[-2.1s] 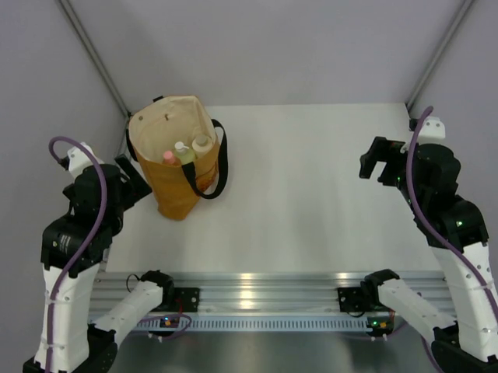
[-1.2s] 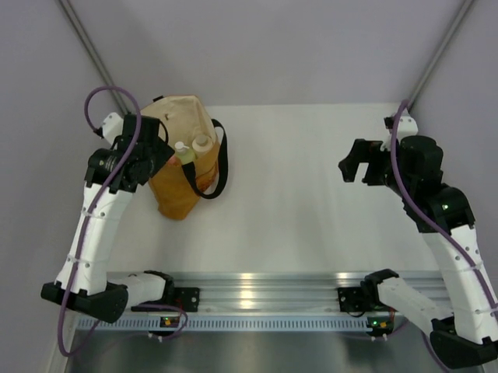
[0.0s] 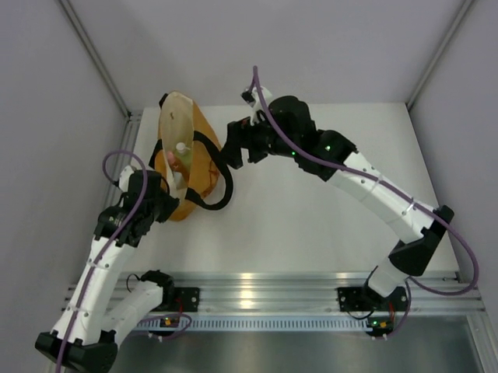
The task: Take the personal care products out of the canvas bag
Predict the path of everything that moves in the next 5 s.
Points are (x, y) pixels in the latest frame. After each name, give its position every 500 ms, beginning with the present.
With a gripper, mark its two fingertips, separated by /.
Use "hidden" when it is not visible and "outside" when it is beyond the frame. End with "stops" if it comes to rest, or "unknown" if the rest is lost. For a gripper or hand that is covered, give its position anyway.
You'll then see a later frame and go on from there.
robot's left gripper: (177, 202)/(177, 202) (168, 208)/(168, 208) (163, 209)/(163, 209) (159, 209)/(159, 209) (161, 215)/(161, 215) (160, 216)/(160, 216) stops
robot's right gripper: (219, 158)/(239, 147) (203, 157)/(224, 146) (200, 154)/(224, 148) (166, 173)/(178, 163) (163, 198)/(172, 188) (160, 199)/(170, 189) (153, 184)/(164, 175) (156, 186)/(165, 178) stops

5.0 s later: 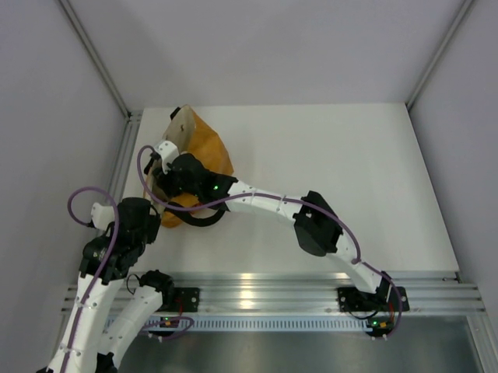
white bottle with dark cap: hidden hidden (170, 186) (169, 182) (169, 180) (171, 172) (173, 166) (177, 157) (185, 144) (224, 137) (262, 147)
robot's right gripper: (157, 183)/(163, 177) (158, 180)/(164, 174) (157, 177)/(164, 170) (156, 171)/(162, 164) (157, 170)/(163, 163) (157, 161)/(163, 153) (159, 154)/(166, 146) (162, 141)/(170, 133) (171, 125)/(179, 117) (197, 106)/(206, 98) (262, 121)/(271, 117)

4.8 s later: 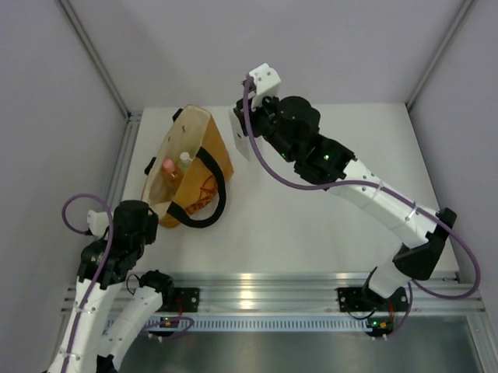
white bottle with dark cap: (246, 134) (279, 161) (289, 182) (289, 187) stops
robot's right gripper: (236, 108)/(246, 102) (276, 142)/(284, 138) (283, 161)/(291, 159) (281, 167)/(291, 163) (271, 151)/(291, 142) (201, 151)/(215, 137) (166, 166)/(175, 154) (159, 171)/(169, 159) (160, 173)/(169, 163) (163, 172)/(170, 163) (163, 169)/(167, 163)

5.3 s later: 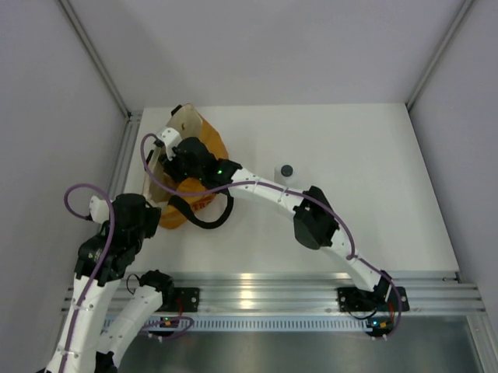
orange bottle with pink cap: hidden (176, 170) (179, 161) (189, 147) (237, 128) (313, 129) (325, 167) (313, 179) (309, 182) stops
robot's right gripper: (164, 169)/(169, 163) (162, 159)/(167, 153) (165, 144)/(170, 138) (174, 123)/(181, 116) (216, 99)/(224, 92) (312, 93)/(320, 90) (320, 151)/(327, 149) (313, 152)/(320, 150) (309, 161)/(315, 159) (300, 163)/(314, 157) (266, 135)/(281, 124)

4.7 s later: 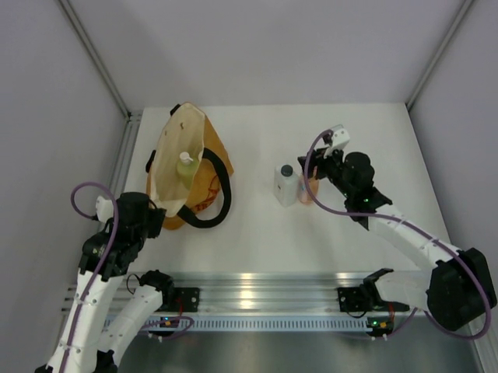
pale green pump bottle: (187, 169) (188, 169) (188, 171) (189, 171) (191, 172) (193, 173) (193, 173) (191, 174) (188, 166) (188, 151) (204, 129)
robot's left gripper: (164, 211)/(164, 211) (166, 208)/(166, 208) (172, 207)/(172, 207) stops
robot's right gripper: (298, 157)/(314, 150) (228, 143)/(241, 131) (167, 167)/(175, 158) (168, 155)/(176, 147) (174, 161)/(184, 151) (179, 163)/(188, 155) (180, 162)/(185, 157) (178, 165)/(183, 160) (169, 153)/(174, 148) (174, 141)/(179, 135) (197, 106)/(204, 99)

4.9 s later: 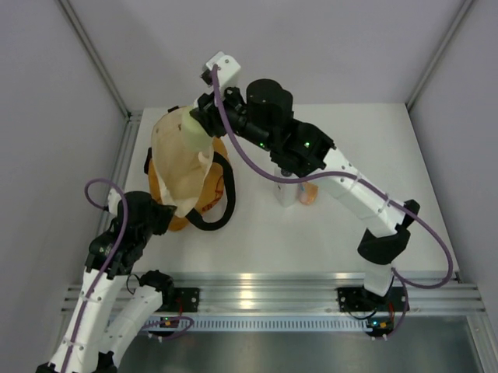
pale green pump bottle: (197, 129) (250, 126) (296, 131) (328, 147) (328, 168) (327, 180) stops
robot's right gripper: (191, 111)/(198, 105) (238, 98)/(246, 92) (298, 108)/(306, 105) (329, 125)/(337, 124) (325, 152)/(332, 152) (326, 165)/(333, 164) (321, 156)/(344, 155) (315, 121)/(340, 118) (225, 139)/(244, 127) (172, 168)/(186, 155) (168, 153)/(180, 145)

